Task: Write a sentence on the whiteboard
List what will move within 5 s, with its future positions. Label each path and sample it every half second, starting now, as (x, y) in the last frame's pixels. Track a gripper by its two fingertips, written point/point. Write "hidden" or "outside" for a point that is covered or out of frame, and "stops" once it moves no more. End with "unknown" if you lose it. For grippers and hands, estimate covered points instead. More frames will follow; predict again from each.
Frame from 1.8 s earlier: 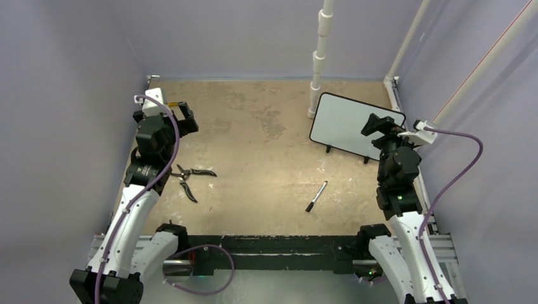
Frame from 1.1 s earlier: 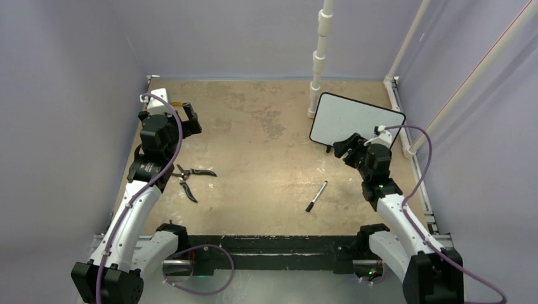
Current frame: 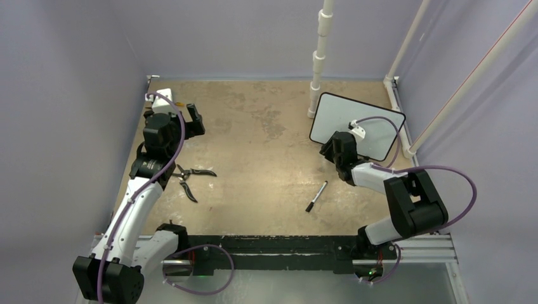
black-framed whiteboard: (356, 126) (356, 126) (356, 125) (359, 125) (344, 128) (293, 141) (275, 147) stops
robot's left gripper: (173, 120)/(200, 116) (173, 120)/(201, 116) (173, 120)/(201, 116) (173, 120)/(201, 116) (173, 120)/(201, 116) (174, 122)/(201, 118) (177, 121)/(204, 119) (203, 101)/(229, 107) (278, 133)/(296, 152) (296, 189)/(308, 205) (300, 198)/(311, 214)
robot's right gripper: (324, 146)/(331, 150) (324, 145)/(330, 149) (327, 145)/(333, 149) (330, 145)/(332, 146) (316, 150)/(318, 151) (278, 170)/(280, 169) (263, 183)/(269, 179) (262, 176)/(281, 166) (311, 143)/(333, 146) (328, 138)/(349, 148) (334, 137)/(354, 149)

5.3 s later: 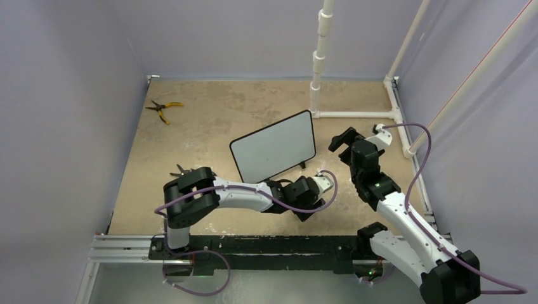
white marker: hidden hidden hidden (307, 176) (303, 182) (299, 187) stops
black marker cap: hidden hidden hidden (297, 183) (292, 188) (288, 192) stops
robot's left gripper: (300, 198)/(310, 212) (305, 201)/(309, 207) (301, 200)/(302, 201) (295, 185)/(296, 187) (286, 195)/(286, 197) (285, 194)/(286, 195) (285, 194)/(286, 195) (285, 195)/(286, 196) (285, 195)/(286, 196) (285, 188)/(291, 206) (291, 196)/(294, 205)
robot's right gripper: (335, 137)/(355, 150) (334, 139)/(354, 152) (326, 143)/(347, 151) (311, 154)/(331, 157) (297, 175)/(307, 172) (298, 184)/(301, 182) stops

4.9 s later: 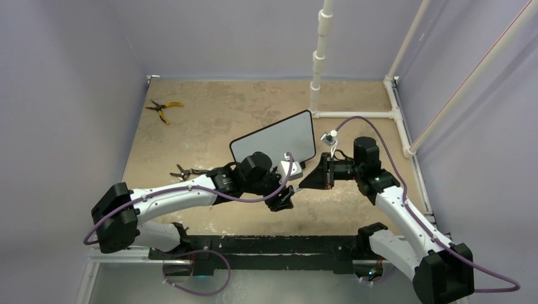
white marker: (301, 188) (303, 189) (306, 177) (312, 165) (324, 156) (336, 146) (340, 141) (340, 138) (331, 135) (307, 136) (270, 143)
black marker cap: (290, 193) (291, 195) (290, 186) hidden hidden hidden hidden (293, 207) stops
robot's left gripper: (289, 194)/(293, 206) (294, 200)/(295, 202) (293, 191)/(293, 194) (278, 204)/(279, 207) (279, 196)/(280, 198) (284, 200)/(286, 202) (286, 196)/(294, 204) (297, 164)/(308, 178) (248, 118)/(262, 126) (226, 128)/(239, 133) (232, 136)/(237, 138)
robot's right gripper: (299, 184)/(300, 184) (300, 185)/(300, 185) (301, 174)/(302, 174) (312, 152)/(313, 151) (319, 153)/(320, 152) (335, 141)/(336, 141) (338, 138)/(340, 137) (345, 133)/(347, 132) (335, 130)/(337, 129) (303, 133)/(304, 133) (265, 142)/(266, 141)

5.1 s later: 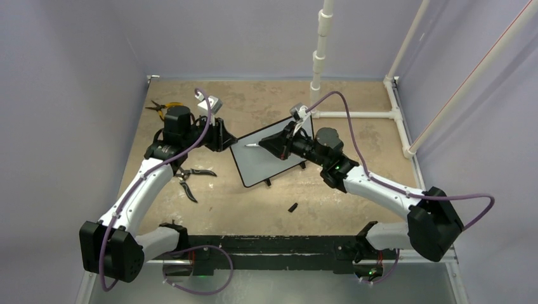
robot's right gripper: (260, 141)/(261, 140) (253, 139)/(254, 138) (252, 139)/(253, 138) (251, 139)/(252, 139) (252, 151)/(253, 150) (252, 145)/(253, 144) (252, 142)/(253, 142) (252, 141)/(253, 141) (258, 141)/(259, 140) (255, 145)/(256, 144) (254, 146)/(255, 146)

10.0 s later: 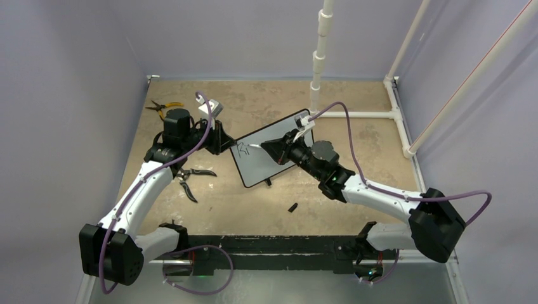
white marker: (263, 146) (267, 144) (266, 147) (267, 150) (270, 150) (269, 149) (272, 146) stops
robot's right gripper: (263, 143)/(264, 142) (266, 140)/(267, 139) (263, 143)/(264, 142) (268, 146)/(269, 145) (269, 146)/(270, 146) (265, 152)/(266, 151) (271, 142)/(273, 142) stops

